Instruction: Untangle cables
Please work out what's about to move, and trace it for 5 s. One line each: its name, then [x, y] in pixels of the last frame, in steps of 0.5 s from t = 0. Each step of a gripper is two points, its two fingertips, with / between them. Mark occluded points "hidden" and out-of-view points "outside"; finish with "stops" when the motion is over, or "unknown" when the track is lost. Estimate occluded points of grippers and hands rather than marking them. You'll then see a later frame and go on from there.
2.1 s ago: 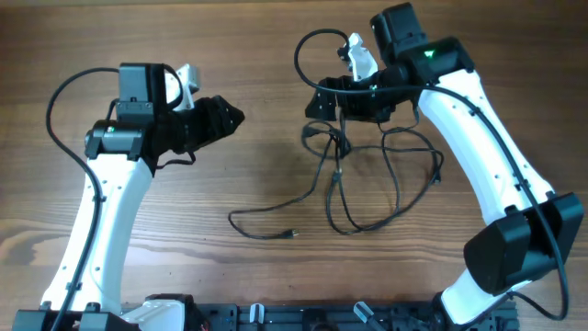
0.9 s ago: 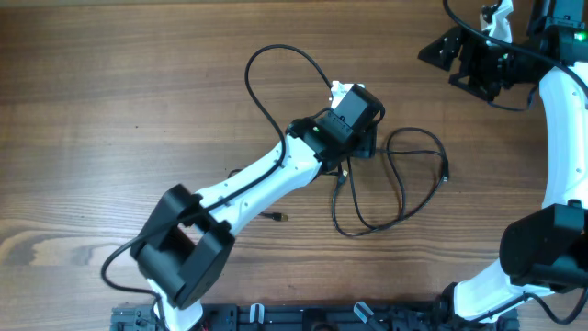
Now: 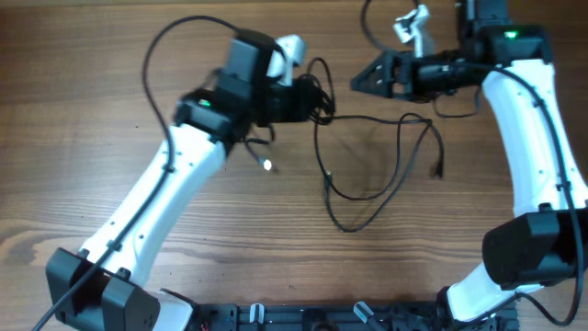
black cable 1: [375, 147] [366, 145] [356, 140] [347, 138] [347, 140] [345, 140] [342, 138] [351, 137] [362, 139] [374, 146] [390, 141]
black cable 2: [367, 154] [360, 158] [347, 149] [344, 153] [338, 151] [331, 149] [325, 145] [329, 140] [331, 132] [331, 122] [277, 99]
black cable 3: [294, 115] [301, 101] [280, 106] [279, 118] [271, 110] [266, 112] [266, 112] [271, 113] [268, 111] [253, 104] [196, 106]
robot's left gripper: [325, 101]/[325, 101] [297, 97]/[297, 97] [276, 94]/[276, 94] [274, 106]/[274, 106] [267, 97]/[267, 97] [266, 97]/[266, 97] [265, 97]/[265, 97] [264, 97]/[265, 97] [263, 97]/[263, 97] [240, 78]/[241, 78] [131, 65]/[131, 64]
robot's right gripper: [357, 84]/[383, 90] [308, 101]/[328, 98] [301, 96]/[303, 96] [310, 66]/[321, 67] [267, 114]/[282, 105] [275, 100]/[289, 93] [276, 112]/[292, 103] [280, 105]/[280, 105] [367, 110]/[368, 110] [414, 114]/[415, 114] [454, 105]/[454, 105]

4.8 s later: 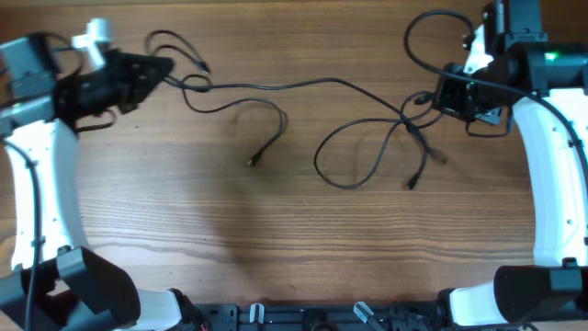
black cable 1: [390, 138] [390, 147] [427, 149] [493, 121] [524, 141] [527, 155] [519, 165] [504, 173] [504, 134] [560, 22] [571, 85]
black cable 2: [299, 97] [244, 102] [202, 100] [190, 108] [271, 114] [292, 117] stops
black cable 3: [222, 101] [157, 114] [111, 123] [111, 125] [200, 113] [223, 112] stops
robot's left gripper: [173, 65]/[173, 64] [100, 68]/[100, 68] [33, 91]/[32, 90] [39, 94]/[39, 93] [190, 73]/[190, 73] [207, 77]/[208, 77] [205, 82]/[205, 82] stops
robot's right gripper: [440, 105]/[440, 105] [430, 130]/[430, 130] [493, 128]/[493, 129] outside outside [556, 112]/[571, 130] [519, 123]/[540, 144] [487, 138]/[503, 153] [519, 85]/[519, 86] outside outside

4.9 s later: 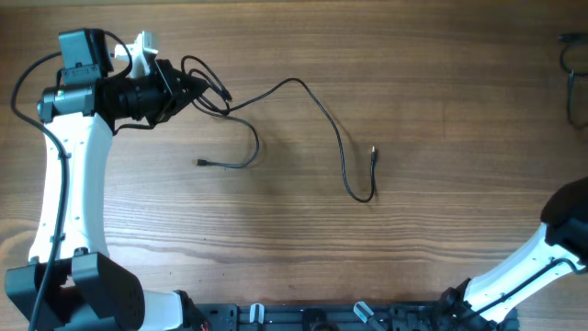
black cable 1: [577, 83] [548, 92] [560, 115] [562, 121] [562, 122] stops
black cable 2: [292, 120] [292, 120] [292, 120] [298, 118] [302, 111] [305, 104] [295, 102] [289, 104] [321, 106] [355, 109] [378, 110]
black cable 3: [224, 116] [224, 116] [224, 117] [232, 116] [242, 115] [252, 115] [247, 117] [242, 118] [236, 119] [255, 120] [271, 120]
robot's left gripper: [206, 86]/[206, 86] [207, 86]/[207, 86] [207, 88]/[208, 88] [219, 88]/[219, 87] [236, 72]/[236, 72] [231, 73]/[231, 74] [200, 63]/[200, 63] [200, 65]/[200, 64] [199, 65]/[197, 53] [187, 102]/[212, 79] [279, 92]/[304, 97]
robot's right gripper: outside [576, 34]/[580, 39] outside [484, 23]/[515, 47] [312, 78]/[352, 64] [302, 86]/[333, 71] [303, 111]/[318, 77] [280, 123]/[284, 96] [289, 89]/[289, 89] [372, 79]/[373, 79] [370, 83]/[370, 83]

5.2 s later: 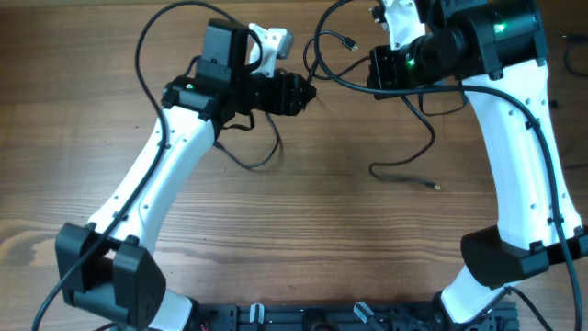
black cable 2: [381, 109] [374, 104] [357, 100] [401, 101] [579, 46] [482, 106] stops
black cable 3: [271, 120] [263, 112] [232, 90] [198, 105] [210, 112] [235, 116] [250, 87] [257, 103] [259, 99] [253, 97] [251, 95]
robot's left gripper: [292, 86]/[315, 92] [310, 90]/[310, 90] [209, 54]/[209, 54] [153, 62]/[153, 62] [186, 64]/[186, 64] [221, 71]/[221, 71] [213, 30]/[214, 30] [206, 22]/[206, 22] stops
robot's right gripper: [370, 83]/[371, 83] [367, 84]/[368, 84] [347, 80]/[348, 80] [383, 56]/[383, 56] outside [547, 44]/[582, 79] [408, 40]/[437, 37] [272, 93]/[288, 67] [239, 108]/[248, 84] [211, 102]/[219, 87] [207, 92]/[213, 87]

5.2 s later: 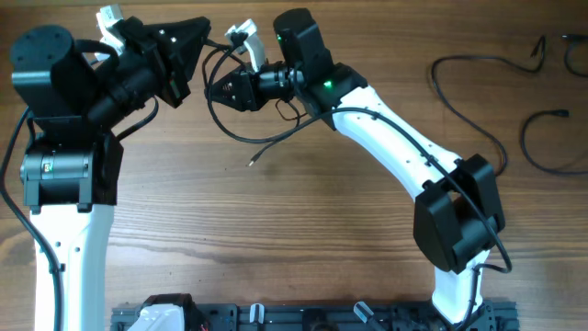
black cable 3: [250, 94] [244, 97] [239, 100] [237, 103] [251, 103] [283, 103] [366, 101] hidden [562, 87] [557, 83] [556, 83]
robot's left gripper: [208, 25]/[208, 23] [211, 39]/[211, 36] [227, 70]/[227, 70] [228, 71]/[228, 71] [241, 77]/[242, 77] [213, 71]/[253, 72] [205, 69]/[248, 68] [207, 71]/[249, 68] stops
robot's right gripper: [207, 94]/[213, 90] [220, 92]/[220, 92] [246, 107]/[257, 108] [232, 95]/[252, 128] [209, 93]/[215, 120] [249, 105]/[249, 105] [380, 37]/[381, 37] outside outside [579, 11]/outside [490, 92]/[542, 108]

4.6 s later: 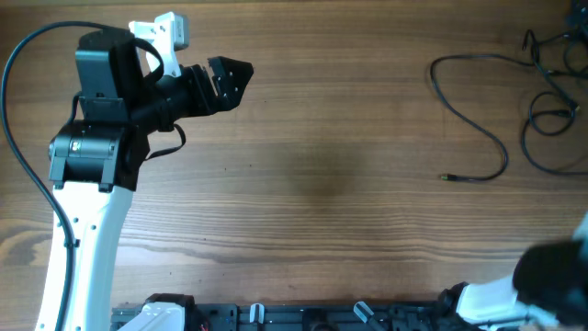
robot's left gripper: [209, 74]/[251, 69] [209, 74]/[251, 69] [209, 74]/[251, 69] [209, 74]/[251, 69] [209, 74]/[251, 69] [209, 74]/[251, 69] [209, 74]/[251, 69] [192, 81]/[237, 72] [160, 126]/[210, 131] [163, 165]/[211, 173] [170, 174]/[215, 177]
robot's right gripper: outside [485, 111]/[535, 130] [477, 135]/[527, 153] [451, 125]/[516, 112] [418, 167]/[473, 152] [403, 177]/[451, 165] stops

